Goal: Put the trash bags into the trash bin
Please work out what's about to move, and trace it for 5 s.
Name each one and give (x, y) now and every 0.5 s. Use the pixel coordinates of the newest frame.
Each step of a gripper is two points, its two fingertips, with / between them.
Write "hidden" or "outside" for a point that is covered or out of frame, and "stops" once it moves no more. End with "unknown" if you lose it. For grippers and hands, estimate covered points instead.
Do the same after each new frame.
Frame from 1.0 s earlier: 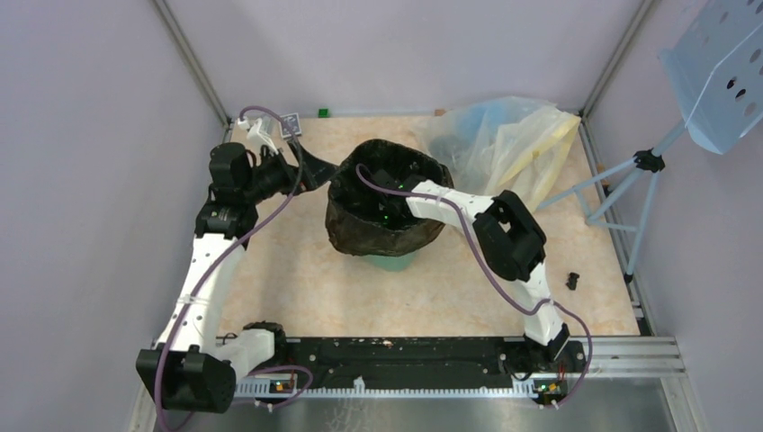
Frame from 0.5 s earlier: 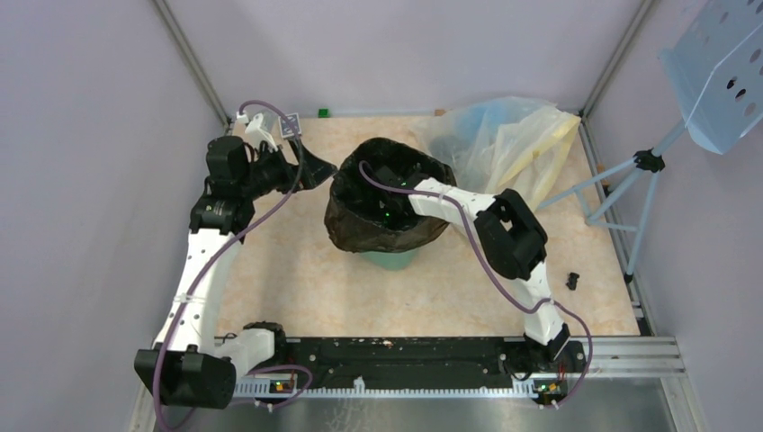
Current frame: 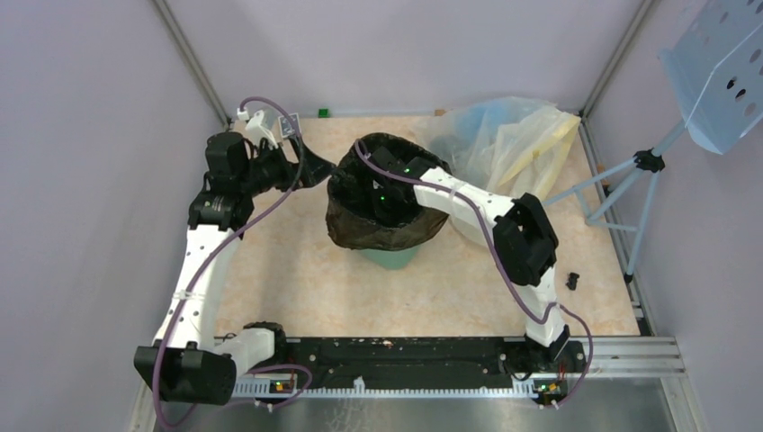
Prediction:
green bin with black liner: (389, 198) (389, 198) (389, 198) (389, 198) (382, 169) (377, 145) stops
robot's left gripper: (310, 170)/(335, 166) (300, 155)/(327, 153) (326, 164)/(352, 167) (340, 168)/(352, 171) (338, 146)/(338, 146) (324, 118)/(347, 119) (293, 130)/(329, 130) (283, 207)/(315, 201) (283, 218)/(315, 211) (281, 216)/(313, 213) (281, 210)/(312, 211)
robot's right gripper: (379, 232)/(379, 232) (375, 215)/(375, 215) (390, 188)/(392, 188) (427, 177)/(435, 175) (451, 179)/(460, 177) (461, 202)/(470, 201) (463, 212)/(497, 205) (494, 201)/(533, 205) (521, 220)/(556, 233) (520, 215)/(553, 222) (517, 207)/(551, 213)

